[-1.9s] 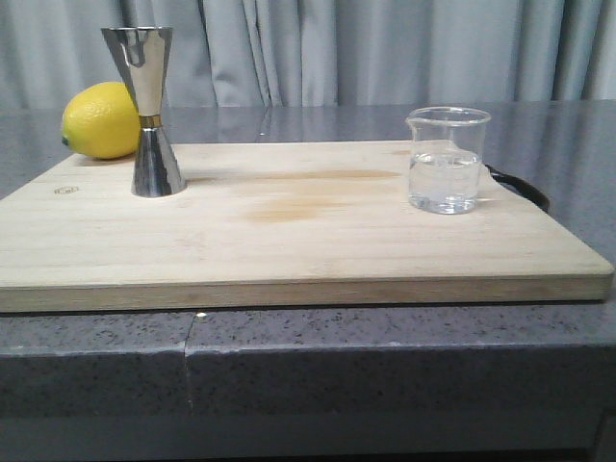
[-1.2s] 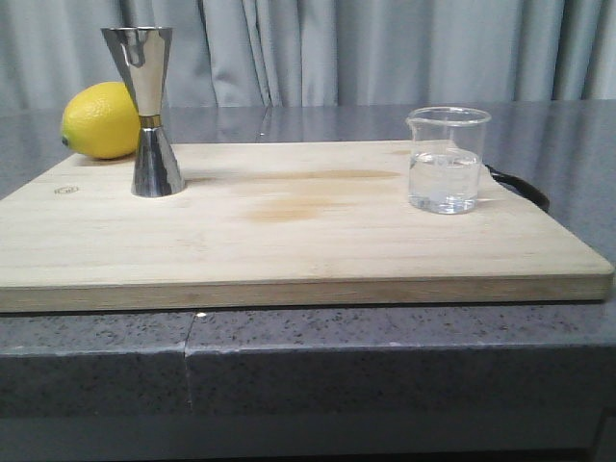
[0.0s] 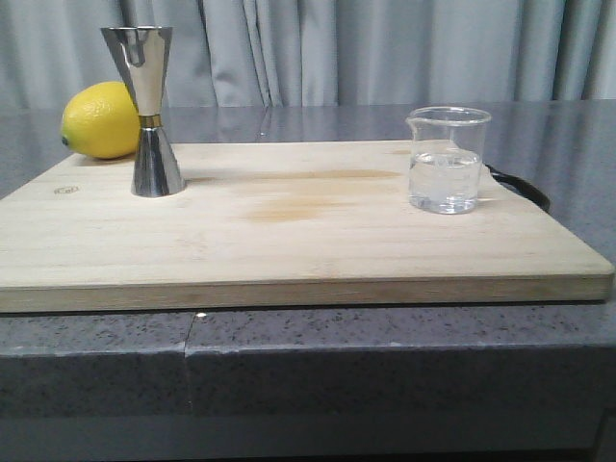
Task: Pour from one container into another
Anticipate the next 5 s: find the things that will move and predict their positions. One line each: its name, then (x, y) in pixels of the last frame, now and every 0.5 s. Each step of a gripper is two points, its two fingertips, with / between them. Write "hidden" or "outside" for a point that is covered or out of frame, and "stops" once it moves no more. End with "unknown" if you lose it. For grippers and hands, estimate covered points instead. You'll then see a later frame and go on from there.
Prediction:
steel double-cone jigger: (147, 112) (147, 112) (147, 112) (147, 112) (147, 112) (147, 112) (147, 112) (147, 112) (147, 112) (147, 106) (205, 91)
robot's left gripper: outside outside outside outside outside outside (75, 109)/(83, 105) (153, 102)/(170, 106) (168, 108)/(179, 110) (175, 89)/(180, 90) (241, 61)/(246, 62)

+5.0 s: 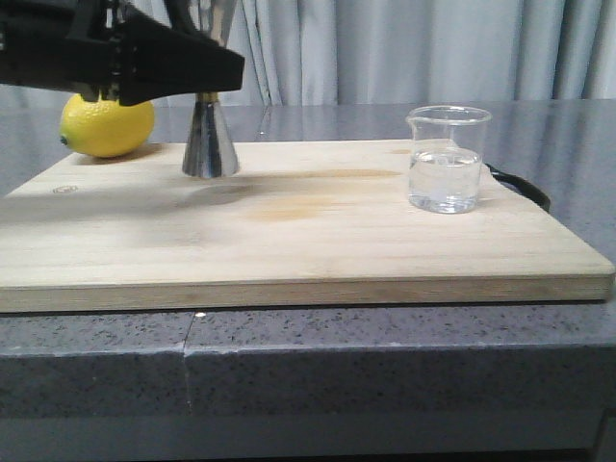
steel double-cone jigger: (205, 91) (235, 56) stops
small clear glass beaker: (447, 160) (447, 160) (447, 160) (447, 160) (447, 160) (446, 160) (440, 145) (418, 70) (374, 2) hidden hidden
robot's left gripper: (241, 61)/(246, 62) (267, 24)/(273, 22) stops
robot's right gripper: outside outside (549, 73)/outside (469, 112)/(538, 103) (435, 126)/(501, 110) (409, 159)/(472, 137) (415, 159)/(460, 144) (404, 80)/(451, 72) outside outside outside

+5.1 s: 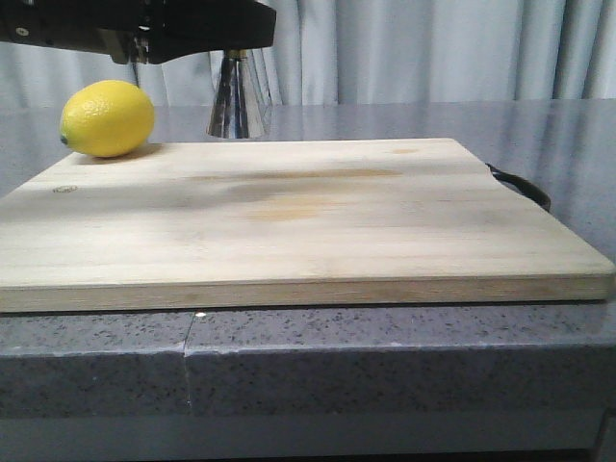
robot's right gripper: outside outside outside outside outside outside outside outside outside outside (413, 40)/(453, 32)

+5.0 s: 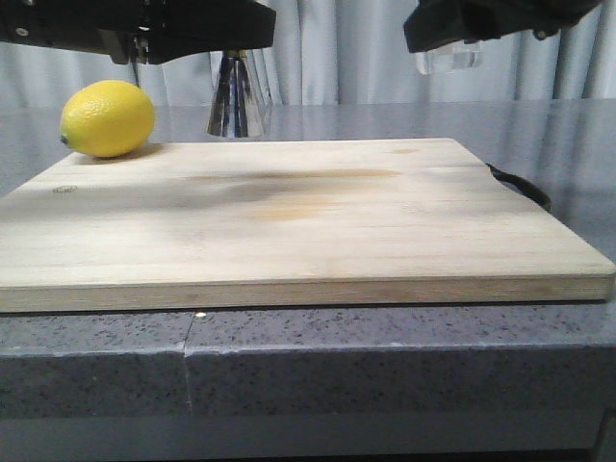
steel double-cone jigger: (235, 54) (235, 54) (235, 54) (235, 54) (235, 54) (235, 54) (236, 53) (250, 93) (252, 104) (248, 108) (245, 110)
small clear glass beaker: (447, 28) (468, 62) (449, 92) (430, 123) (427, 128) stops
robot's left gripper: (267, 25)/(273, 23) (267, 25)/(273, 23) (267, 25)/(273, 23) (267, 25)/(273, 23) (267, 25)/(273, 23) (267, 25)/(273, 23) (267, 26)/(273, 24) (283, 90)/(288, 91) (284, 98)/(289, 98) (282, 109)/(291, 112) (204, 78)/(217, 88)
robot's right gripper: (413, 40)/(453, 32) (436, 73)/(468, 69) (402, 135)/(428, 125) (394, 142)/(430, 128) (460, 137)/(509, 124) (561, 36)/outside (582, 31)/outside (580, 31)/outside (578, 33)/outside (584, 36)/outside outside

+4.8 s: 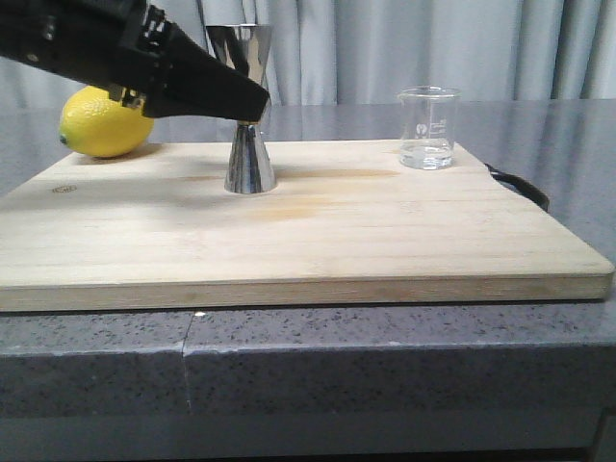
robot's left gripper: (250, 92)/(262, 99) (101, 57)/(119, 67) outside outside outside outside outside stops

